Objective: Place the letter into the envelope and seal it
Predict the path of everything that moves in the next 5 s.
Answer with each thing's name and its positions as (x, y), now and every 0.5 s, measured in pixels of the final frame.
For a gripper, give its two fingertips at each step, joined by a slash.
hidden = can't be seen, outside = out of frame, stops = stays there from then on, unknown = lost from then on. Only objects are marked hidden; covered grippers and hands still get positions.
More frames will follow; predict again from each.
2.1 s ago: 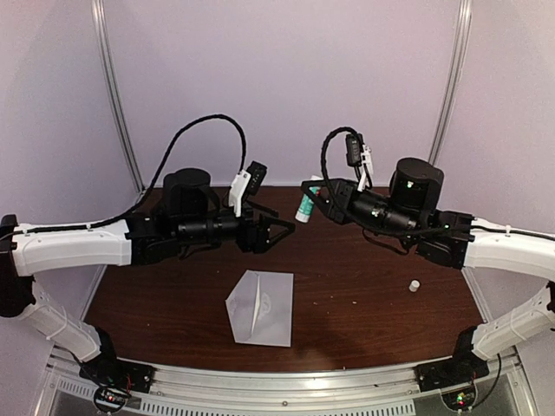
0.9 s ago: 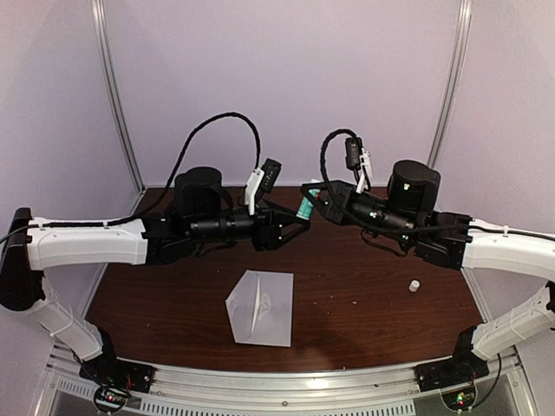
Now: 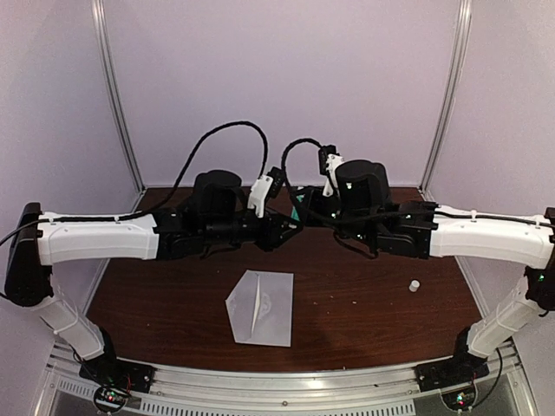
green and white glue stick: (298, 207) (298, 205) (297, 202) (297, 199) (297, 203) (298, 206) (297, 207) (282, 201) (279, 205) (283, 200) (292, 204)
robot's left gripper: (295, 223)/(301, 225) (292, 232)/(298, 234) (288, 217)/(293, 219) (299, 218)/(301, 222) (301, 223)/(300, 228) (301, 227)/(300, 232) (301, 227)/(301, 232) (282, 215)/(287, 218) (275, 219)/(281, 222) (281, 218)/(286, 220) (292, 222)/(294, 226)
robot's right gripper: (291, 197)/(299, 198) (283, 207)/(299, 208) (293, 203)/(318, 199) (298, 217)/(299, 204) (291, 216)/(288, 206) (287, 211)/(285, 206) (286, 211)/(285, 207) (270, 200)/(277, 200) (266, 204)/(276, 205) (287, 203)/(309, 200) (301, 204)/(307, 197)

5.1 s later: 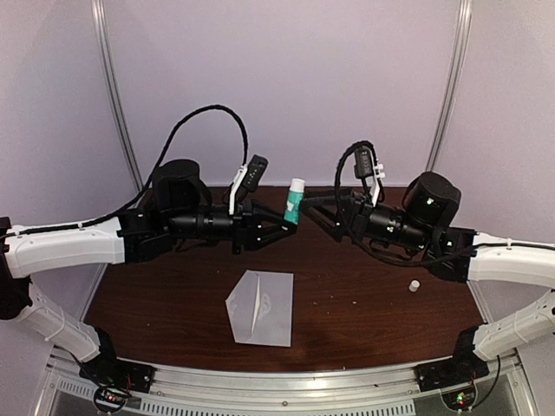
green and white glue stick: (293, 205) (295, 210) (296, 210) (282, 204) (272, 207) (275, 203) (282, 204) (287, 207) (286, 209) (287, 211) (275, 201)
robot's left gripper: (293, 223)/(295, 228) (295, 229)/(295, 234) (295, 228)/(296, 233) (280, 218)/(285, 221) (268, 226)/(274, 228) (270, 219)/(276, 222) (285, 223)/(286, 226) (287, 228)/(286, 233) (288, 232)/(286, 236) (289, 232)/(288, 236) (273, 218)/(278, 221)
robot's right gripper: (301, 203)/(306, 197) (290, 203)/(292, 198) (291, 201)/(291, 199) (275, 195)/(280, 195) (264, 204)/(272, 204) (277, 201)/(306, 202) (297, 211)/(306, 202) (296, 215)/(292, 205) (280, 209)/(277, 202) (278, 203)/(277, 200) (263, 193)/(269, 193)

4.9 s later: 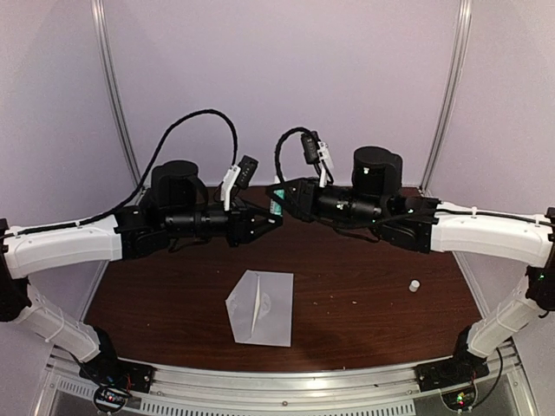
green and white glue stick: (277, 199) (261, 214) (264, 203) (276, 200) (278, 205) (277, 206) (272, 201) (257, 208) (258, 202) (270, 200) (275, 206)
robot's left gripper: (277, 217)/(281, 221) (259, 230)/(265, 232) (263, 219)/(269, 222) (278, 219)/(280, 223) (280, 226)/(280, 230) (281, 227)/(281, 232) (274, 216)/(277, 220) (251, 223)/(258, 225) (256, 221)/(262, 223) (274, 220)/(276, 224) (277, 229)/(277, 234)
robot's right gripper: (267, 192)/(272, 191) (252, 208)/(259, 208) (264, 200)/(288, 198) (282, 203)/(293, 197) (275, 201)/(276, 196) (273, 200)/(274, 197) (270, 190)/(275, 189) (248, 200)/(255, 201) (262, 200)/(281, 202) (292, 200)/(298, 195) (274, 208)/(273, 203)

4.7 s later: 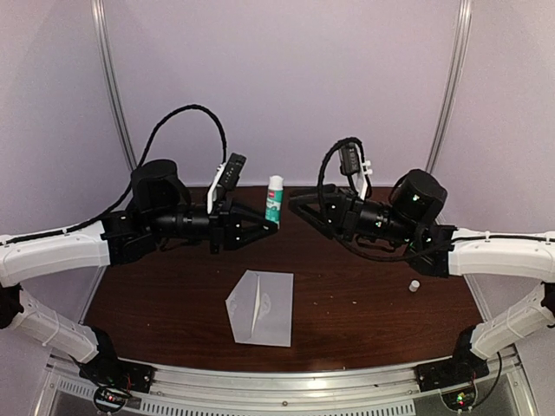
green and white glue stick: (274, 202) (276, 208) (268, 192) (249, 200) (249, 192) (261, 197) (265, 206) (258, 192) (251, 194) (255, 191) (261, 191)
robot's left gripper: (276, 222)/(276, 227) (278, 229)/(277, 234) (269, 212)/(272, 216) (249, 217)/(255, 219) (249, 210)/(254, 212) (263, 216)/(264, 221) (267, 226)/(267, 230) (260, 212)/(263, 216) (248, 214)/(254, 216) (259, 208)/(262, 212) (268, 221)/(268, 226)
robot's right gripper: (290, 201)/(290, 195) (272, 207)/(271, 204) (263, 189)/(266, 188) (245, 197)/(252, 198) (251, 197)/(275, 196) (266, 207)/(272, 199) (257, 211)/(258, 207) (249, 198)/(254, 196) (240, 201)/(250, 200) (273, 190)/(289, 187) (258, 207)/(262, 202)

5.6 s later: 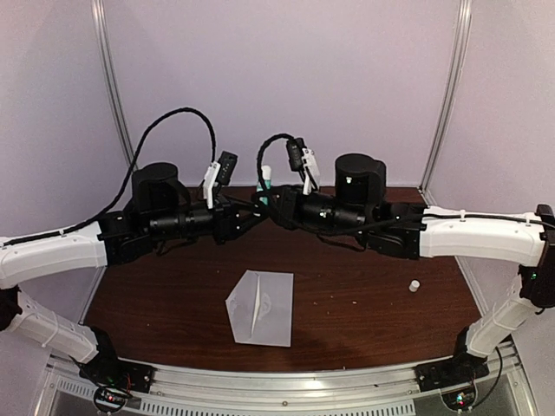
green and white glue stick: (264, 191) (266, 192) (269, 192) (270, 194) (271, 192) (273, 206) (275, 220) (275, 221) (275, 211) (270, 174) (271, 168)
robot's left gripper: (262, 210)/(266, 213) (262, 216)/(266, 219) (268, 214)/(271, 217) (270, 216)/(271, 219) (270, 215)/(271, 218) (260, 203)/(267, 215) (274, 206)/(280, 210) (277, 208)/(280, 210) (277, 198)/(279, 199) (267, 158)/(268, 160) (267, 151)/(268, 152)
robot's right gripper: (253, 198)/(259, 197) (260, 204)/(271, 205) (279, 183)/(292, 184) (264, 206)/(271, 204) (264, 203)/(268, 202) (276, 209)/(279, 207) (271, 234)/(274, 230) (271, 235)/(274, 231) (276, 227)/(286, 218) (286, 202)/(287, 203) (280, 171)/(274, 174)

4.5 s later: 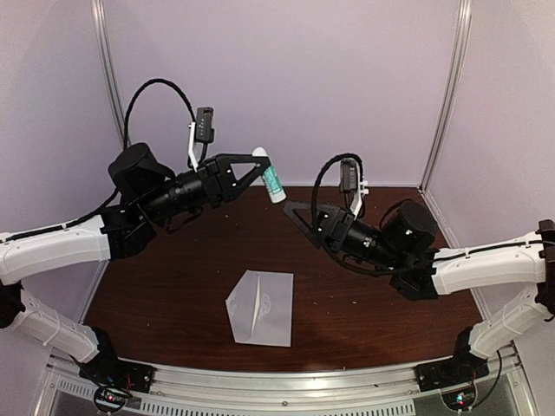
green and white glue stick: (270, 175) (271, 168) (274, 166) (284, 162) (293, 174) (289, 201) (286, 207) stops
robot's left gripper: (266, 159)/(268, 160) (266, 151)/(267, 152) (270, 150)/(271, 152) (269, 153)/(270, 155) (268, 186)/(273, 191) (267, 197)/(269, 199) (271, 203)/(272, 203) (274, 205)/(274, 205) (275, 205)/(275, 205) (274, 200)/(274, 200) (274, 201)/(274, 201)
robot's right gripper: (286, 205)/(288, 204) (280, 172)/(274, 175) (274, 172)/(269, 175) (275, 173)/(272, 174) (294, 175)/(296, 175) (287, 208)/(290, 206) (287, 216)/(289, 213) (286, 219)/(288, 216) (284, 217)/(287, 214) (288, 212)/(292, 208) (280, 207)/(281, 206)

